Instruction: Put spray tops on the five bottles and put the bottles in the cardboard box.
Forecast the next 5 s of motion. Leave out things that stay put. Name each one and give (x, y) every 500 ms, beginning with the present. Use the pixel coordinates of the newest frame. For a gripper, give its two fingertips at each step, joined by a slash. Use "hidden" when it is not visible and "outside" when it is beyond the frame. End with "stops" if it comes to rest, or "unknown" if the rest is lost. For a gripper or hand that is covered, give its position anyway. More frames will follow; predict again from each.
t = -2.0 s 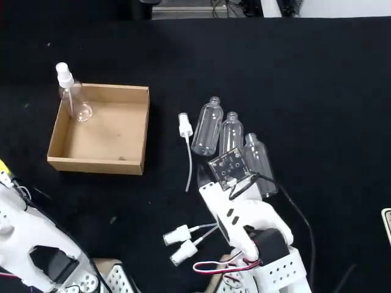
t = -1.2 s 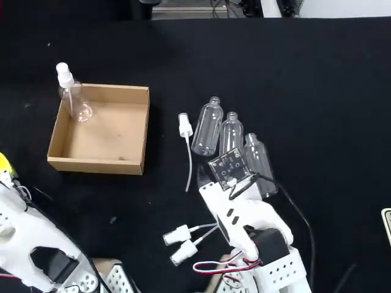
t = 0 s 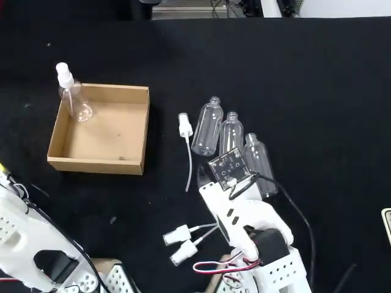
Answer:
clear bottle with white spray top: hidden hidden hidden hidden (100, 101) (111, 92) (122, 92) (128, 93) (130, 94) stops
left gripper: (0, 160)/(0, 153) outside outside outside (86, 96)/(123, 91) (101, 86)/(133, 86) (112, 85)/(141, 85) (117, 85)/(145, 86) (120, 87)/(153, 90) (117, 89)/(152, 93) (106, 95)/(143, 97)

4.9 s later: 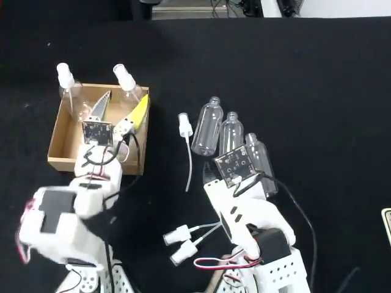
clear plastic bottle: (232, 143) (232, 143) (232, 143) (231, 143) (231, 142) (230, 142) (220, 146) (211, 151) (203, 159) (197, 171) (192, 184)
white spray top with tube: (187, 142) (187, 142) (187, 142) (187, 142) (187, 142) (186, 142) (183, 142) (179, 142) stops
left gripper: (111, 90)/(148, 93) (92, 113)/(131, 112) (99, 137)/(137, 132) (115, 153)/(149, 149) (122, 157)/(154, 153) (129, 160)/(159, 156) (115, 154)/(147, 150) (100, 149)/(135, 145) (91, 148)/(127, 144) (88, 156)/(124, 152) (86, 163)/(121, 159)
right gripper: (206, 161)/(222, 159) (212, 159)/(227, 157) (233, 149)/(251, 148) (233, 138)/(258, 137) (226, 138)/(251, 137) (218, 138)/(244, 137) (208, 143)/(234, 138) (198, 147)/(225, 140) (190, 155)/(217, 146) (184, 168)/(212, 160) (179, 181)/(208, 174)

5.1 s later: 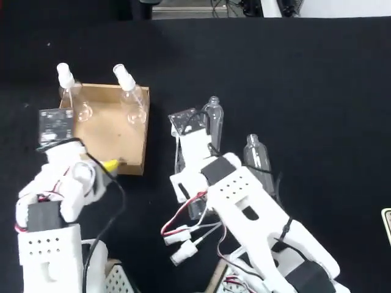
clear plastic bottle: (191, 186) (191, 186) (192, 186) (192, 186) (189, 188) (171, 189) (128, 192) (93, 197) (88, 188) (86, 184) (86, 184)
white spray top with tube: (198, 242) (198, 242) (198, 242) (198, 242) (200, 247) (203, 255) stops
left gripper: (86, 165)/(120, 161) (130, 174)/(164, 175) (157, 176)/(193, 176) (174, 181)/(211, 180) (177, 187)/(208, 189) (161, 185)/(186, 194) (118, 185)/(146, 197) (82, 191)/(112, 197) (75, 183)/(106, 184) (72, 180)/(103, 179) (72, 180)/(103, 179)
right gripper: (178, 183)/(207, 176) (190, 173)/(227, 162) (250, 176)/(286, 175) (285, 178)/(321, 182) (285, 178)/(321, 182) (273, 181)/(307, 178) (236, 193)/(261, 175) (202, 218)/(216, 191) (188, 243)/(196, 215) (182, 252)/(186, 226) (181, 250)/(182, 228)

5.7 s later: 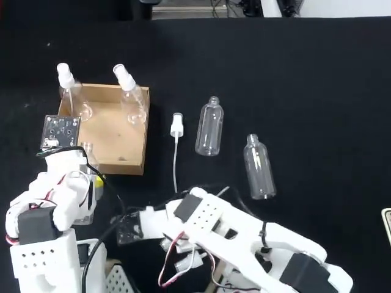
clear plastic bottle: (86, 184) (86, 184) (86, 184) (86, 184) (85, 183) (84, 178) (81, 158) (81, 134) (94, 117) (125, 107) (147, 108)
white spray top with tube: (188, 228) (218, 181) (218, 185) (217, 200) (213, 183) (209, 159) (200, 112) (164, 75) (171, 62) (184, 47) (205, 39)
left gripper: (72, 180)/(103, 179) (72, 180)/(103, 179) (72, 180)/(103, 179) (72, 180)/(103, 179) (71, 178)/(102, 176) (70, 172)/(101, 171) (67, 154)/(99, 151) (67, 133)/(101, 130) (79, 114)/(113, 112) (108, 101)/(146, 104) (130, 100)/(172, 107)
right gripper: (180, 248)/(177, 231) (203, 193)/(214, 179) (200, 196)/(211, 183) (200, 210)/(209, 196) (198, 188)/(210, 175) (196, 160)/(212, 148) (184, 113)/(207, 101) (142, 75)/(170, 59) (150, 57)/(182, 44) (167, 35)/(201, 27) (190, 23)/(230, 20)

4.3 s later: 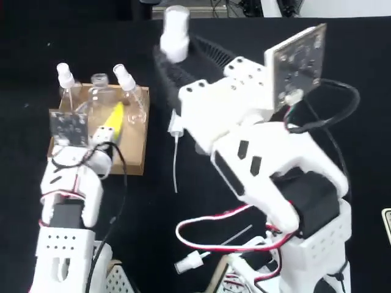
clear plastic bottle: (102, 106) (147, 108) (147, 109) (147, 110) (147, 110) (147, 110) (147, 110) (148, 110) (148, 110) (136, 106) (77, 108)
white spray top with tube: (175, 54) (197, 40) (204, 44) (158, 58) (132, 44) (132, 44) (129, 46) (132, 73) (142, 99) (133, 98) (72, 92)
left gripper: (86, 103)/(121, 101) (130, 100)/(171, 106) (130, 101)/(172, 108) (131, 102)/(172, 109) (131, 103)/(172, 109) (131, 102)/(172, 109) (130, 102)/(172, 109) (130, 103)/(172, 108) (130, 103)/(173, 108) (116, 99)/(159, 102) (62, 102)/(95, 94)
right gripper: (155, 46)/(189, 35) (183, 23)/(219, 20) (186, 32)/(231, 25) (129, 60)/(179, 36) (104, 41)/(143, 15) (104, 40)/(142, 15) (104, 43)/(137, 19) (115, 77)/(138, 55) (124, 102)/(148, 73) (177, 100)/(210, 72) (219, 102)/(255, 81)

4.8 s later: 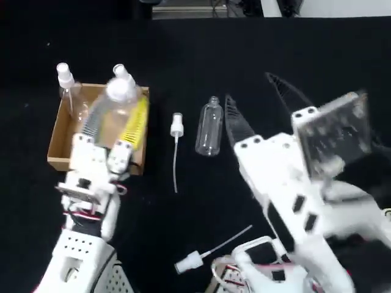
clear plastic bottle: (123, 102) (9, 117) (2, 156) hidden hidden hidden hidden hidden hidden hidden hidden
white spray top with tube: (119, 91) (1, 93) hidden hidden hidden hidden hidden hidden hidden hidden hidden
left gripper: (103, 95)/(145, 95) (0, 113)/(20, 93) (0, 151)/(4, 136) outside outside (0, 160)/(0, 150) outside outside outside outside outside
right gripper: (227, 94)/(266, 73) (206, 113)/(238, 95) (171, 160)/(194, 145) (171, 163)/(193, 150) (172, 167)/(192, 154) stops

